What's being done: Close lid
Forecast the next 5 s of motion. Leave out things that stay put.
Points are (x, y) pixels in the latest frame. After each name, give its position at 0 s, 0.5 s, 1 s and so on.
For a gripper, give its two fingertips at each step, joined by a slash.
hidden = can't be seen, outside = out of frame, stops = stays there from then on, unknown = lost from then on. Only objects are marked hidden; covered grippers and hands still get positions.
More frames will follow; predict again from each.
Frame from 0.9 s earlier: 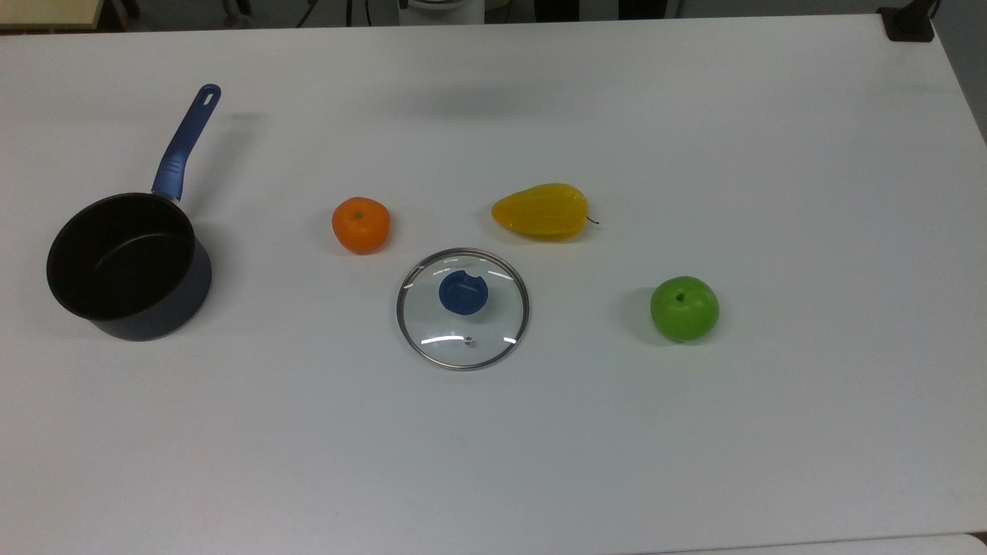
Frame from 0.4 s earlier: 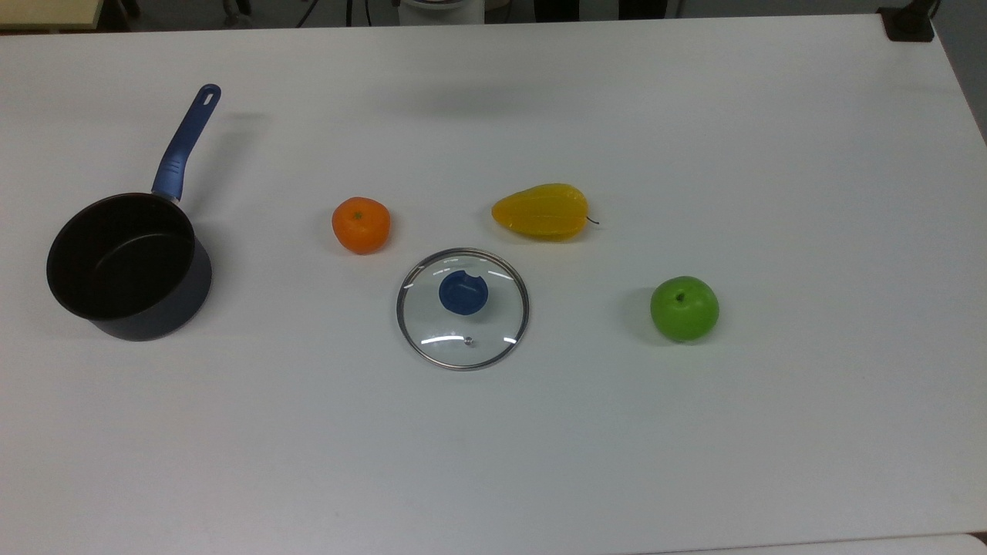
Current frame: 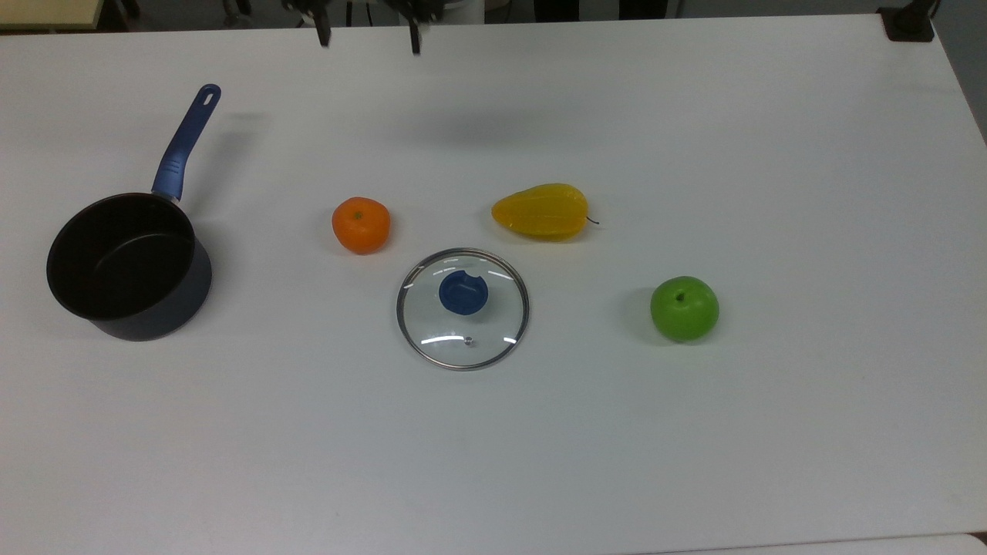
glass lid with blue knob: (463, 308) (463, 308) (463, 308) (464, 308) (468, 311) (470, 311) (446, 302) (309, 265) (137, 233) (116, 244) (116, 249)
gripper: (331, 48)/(414, 55) (387, 175)/(463, 188) (427, 256)/(496, 272) (441, 285)/(507, 301) (444, 292)/(499, 305) (445, 293)/(496, 306) (429, 283)/(477, 297) (274, 236)/(324, 258) (94, 200)/(139, 225) (79, 216)/(120, 241) (78, 222)/(119, 247)

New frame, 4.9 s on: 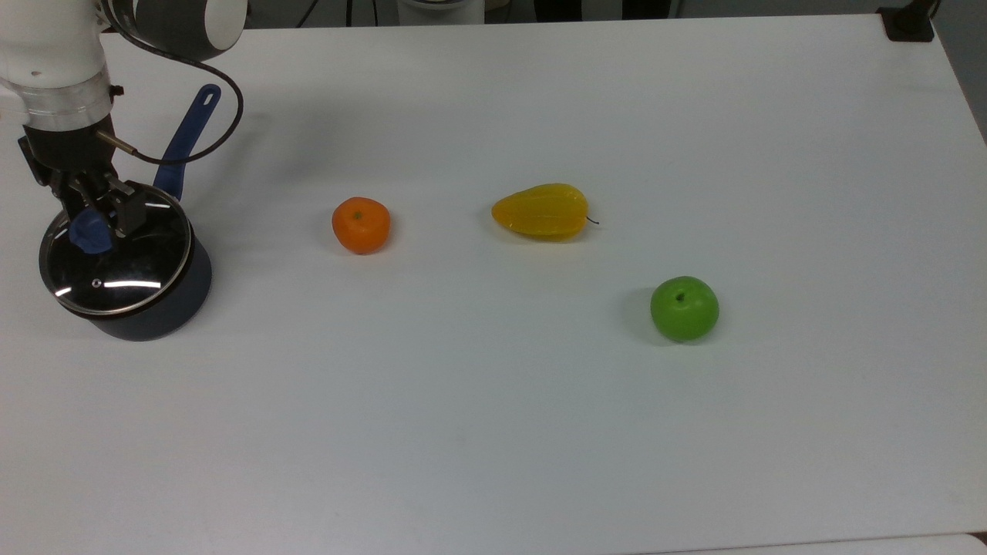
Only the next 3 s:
gripper: (79, 220)/(120, 245) (80, 226)/(121, 251) (85, 228)/(126, 252) (86, 226)/(127, 250) (74, 212)/(133, 247) (136, 190)/(209, 223) (317, 85)/(401, 104)

